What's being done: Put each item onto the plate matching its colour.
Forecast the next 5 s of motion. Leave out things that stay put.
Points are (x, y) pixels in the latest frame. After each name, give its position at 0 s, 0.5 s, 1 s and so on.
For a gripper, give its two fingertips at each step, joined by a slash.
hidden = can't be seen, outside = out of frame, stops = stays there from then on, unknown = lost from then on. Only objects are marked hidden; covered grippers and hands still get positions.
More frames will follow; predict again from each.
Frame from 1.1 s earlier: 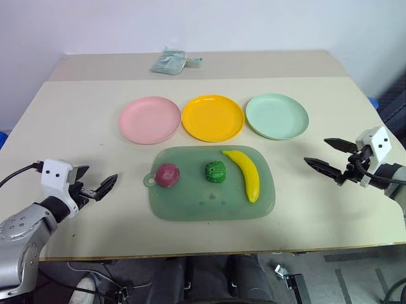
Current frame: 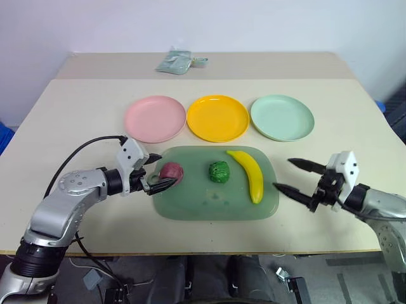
purple-red round onion: (171, 174) (161, 144) (146, 116) (139, 117) (138, 118) (138, 118) (132, 119) stops
green round vegetable: (219, 172) (220, 172) (221, 172) (219, 172) (224, 161) (233, 136) (278, 122) stops
yellow banana: (251, 173) (252, 173) (253, 173) (251, 172) (252, 173) (251, 172) (247, 172) (248, 170) (249, 166) (249, 164) (237, 147)
left gripper: (162, 156)/(177, 179) (153, 136)/(169, 148) (137, 116)/(155, 127) (129, 121)/(150, 139) (160, 158)/(174, 184) (171, 167)/(185, 193) (172, 163)/(188, 189) (162, 163)/(179, 187) (162, 164)/(179, 188) (164, 166)/(180, 191) (160, 163)/(177, 186)
right gripper: (287, 160)/(273, 184) (276, 155)/(260, 181) (259, 150)/(243, 176) (245, 148)/(230, 174) (233, 147)/(220, 168) (237, 129)/(225, 141) (281, 113)/(268, 123) (243, 149)/(231, 169) (243, 154)/(234, 165) (253, 144)/(236, 161) (238, 134)/(227, 142)

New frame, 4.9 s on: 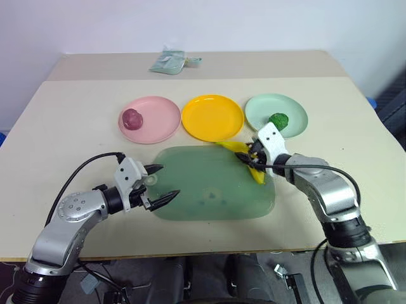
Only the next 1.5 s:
yellow banana: (246, 158) (216, 122) (210, 118) (209, 117)
left gripper: (164, 166)/(180, 191) (148, 160)/(168, 180) (122, 166)/(147, 183) (94, 169)/(123, 182)
right gripper: (246, 144)/(234, 153) (222, 110)/(209, 117) (244, 116)/(227, 129) (277, 134)/(262, 154)

